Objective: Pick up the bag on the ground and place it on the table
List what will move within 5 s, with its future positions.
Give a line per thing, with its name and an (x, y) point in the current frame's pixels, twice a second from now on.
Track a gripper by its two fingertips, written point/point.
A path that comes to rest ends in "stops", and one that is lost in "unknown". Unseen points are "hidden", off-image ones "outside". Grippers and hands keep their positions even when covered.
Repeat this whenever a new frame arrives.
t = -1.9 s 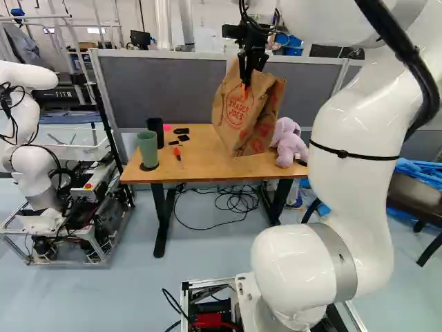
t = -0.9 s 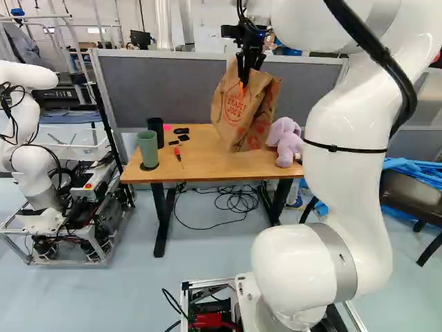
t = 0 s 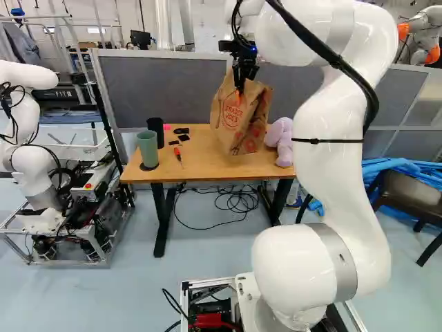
brown Trader Joe's paper bag: (240, 116) (238, 124) (237, 129) stops
robot's right gripper: (240, 103)/(240, 103) (237, 109)/(238, 109) (236, 115)/(236, 115) (234, 120)/(235, 120) (234, 120)/(235, 120) (227, 119)/(243, 118) (223, 116)/(246, 115) (223, 110)/(246, 108) (224, 104)/(248, 102) (226, 98)/(251, 96) (228, 92)/(255, 91)

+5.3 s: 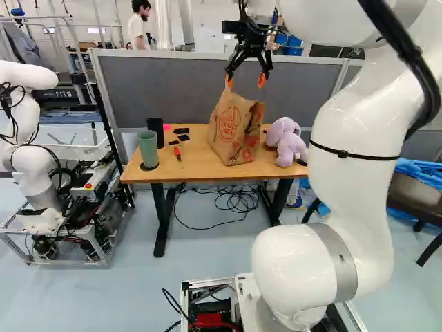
brown Trader Joe's paper bag: (235, 131) (235, 128) (231, 119) (231, 117) stops
robot's right gripper: (230, 89)/(259, 87) (232, 89)/(261, 88) (232, 89)/(261, 88) (232, 89)/(261, 88) (232, 89)/(261, 88) (231, 90)/(261, 89) (231, 94)/(259, 92) (229, 99)/(258, 97) (228, 107)/(256, 104) (227, 115)/(254, 112) (226, 124)/(253, 121)

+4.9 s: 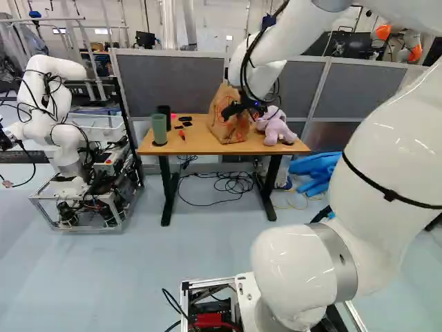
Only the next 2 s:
robot's right gripper: (226, 122)/(253, 119) (226, 131)/(253, 128) (227, 137)/(255, 135) (227, 143)/(256, 141) (228, 146)/(258, 145)

